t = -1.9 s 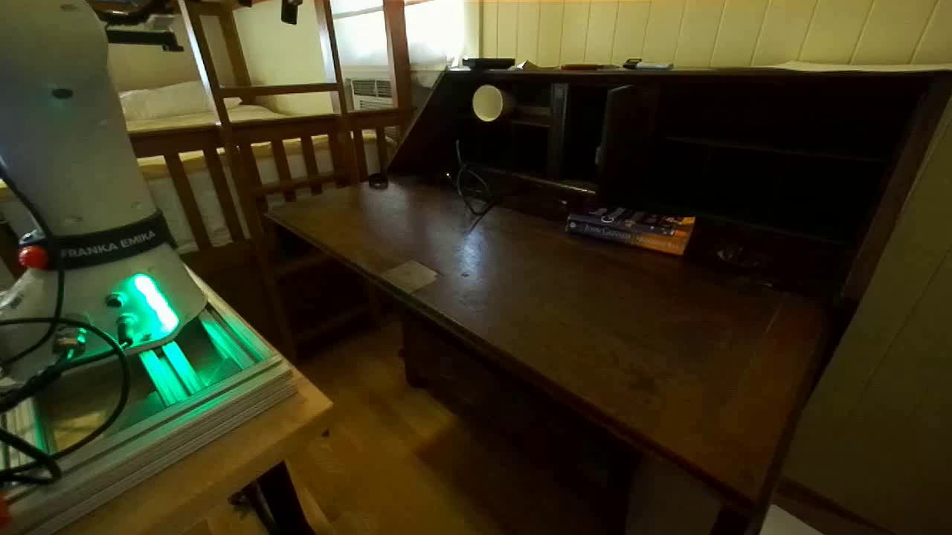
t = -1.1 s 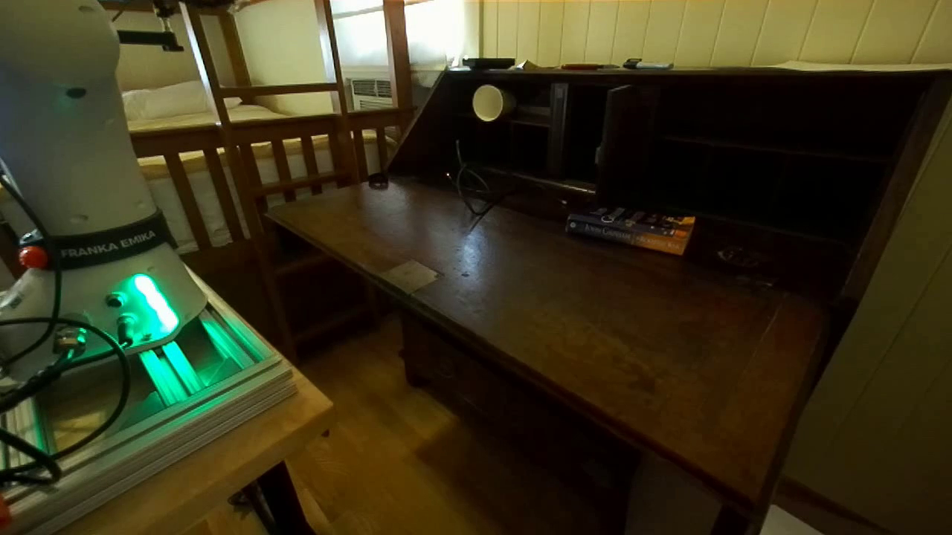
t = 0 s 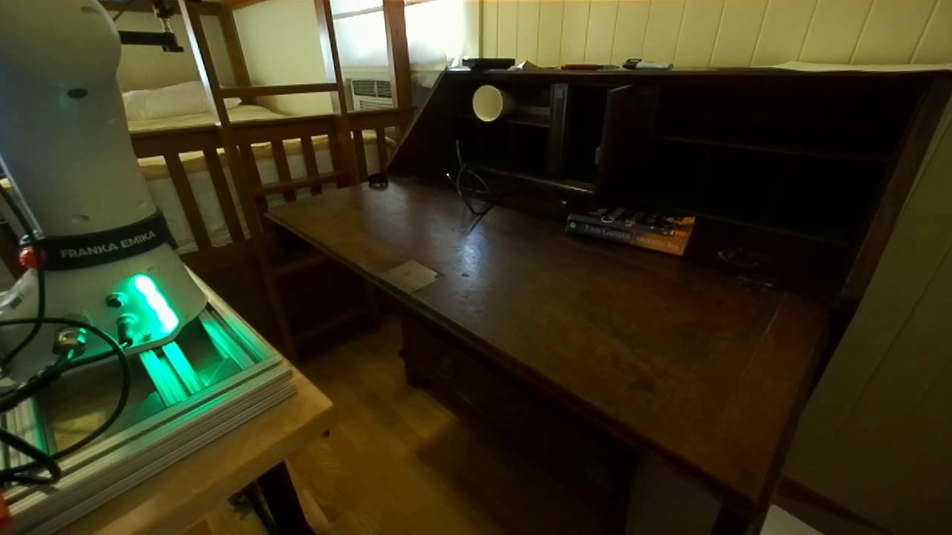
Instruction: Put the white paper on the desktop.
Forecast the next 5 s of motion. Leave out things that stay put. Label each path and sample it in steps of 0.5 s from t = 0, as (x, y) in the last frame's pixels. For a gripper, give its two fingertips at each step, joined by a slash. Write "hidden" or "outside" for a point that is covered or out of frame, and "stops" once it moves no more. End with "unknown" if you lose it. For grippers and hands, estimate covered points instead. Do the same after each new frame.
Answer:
gripper: outside outside outside outside (544, 20)/(512, 43) (548, 35)/(517, 57) (547, 40)/(516, 60) (548, 44)/(516, 63) (548, 55)/(528, 66) (549, 58)/(532, 66) (534, 36)/(505, 41)

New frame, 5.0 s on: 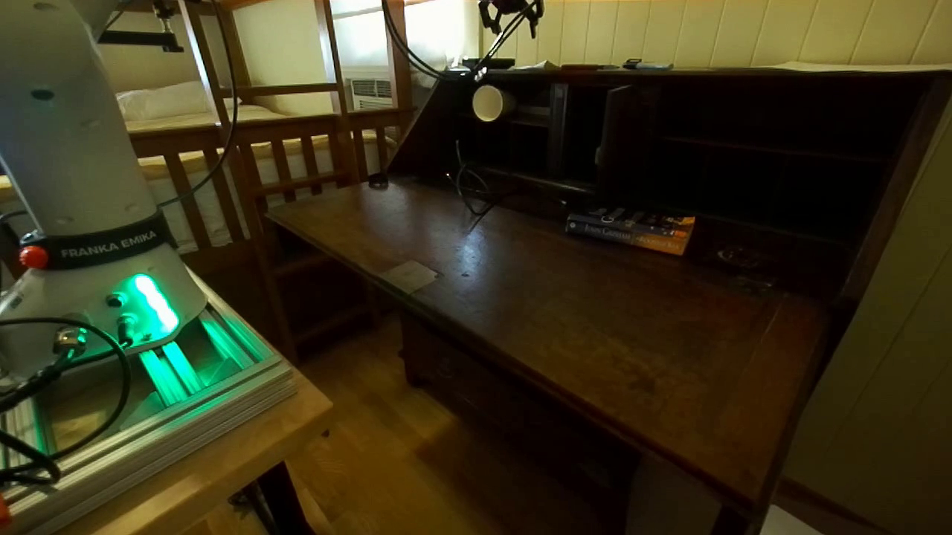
white paper: (535, 65) (535, 65) (535, 65) (535, 65) (535, 65) (535, 64) (531, 59) (527, 54) (517, 48) (497, 42) (480, 48)
gripper: (534, 36)/(505, 41) (547, 20)/(511, 29) (556, 20)/(518, 31) (555, 47)/(519, 56) (560, 52)/(525, 57) (571, 59)/(537, 62) (565, 67)/(543, 68) (549, 61)/(545, 61) (531, 14)/(531, 14) (510, 13)/(509, 13) (493, 27)/(493, 27)

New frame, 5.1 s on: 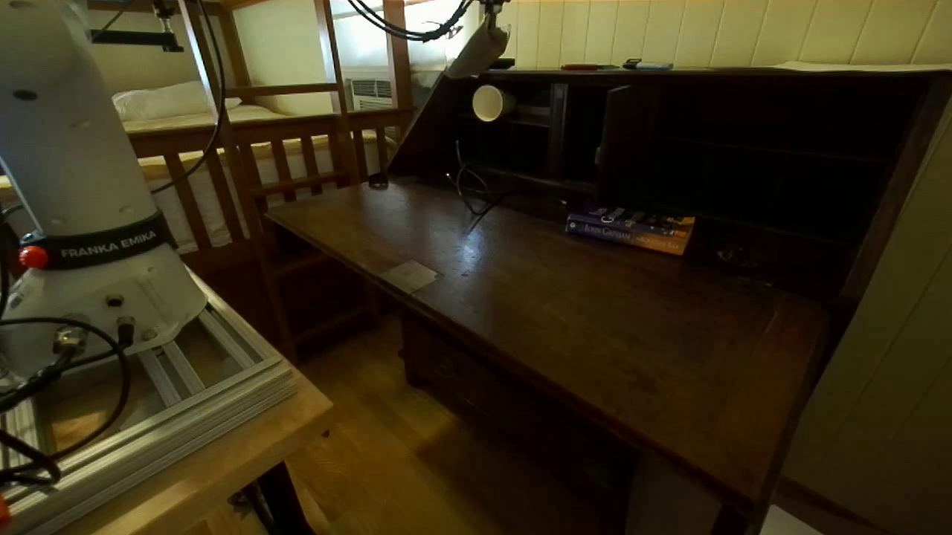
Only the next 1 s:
white paper: (478, 51) (511, 86) (541, 147)
gripper: (491, 29)/(491, 29) (520, 55)/(519, 55) (537, 126)/(537, 126)

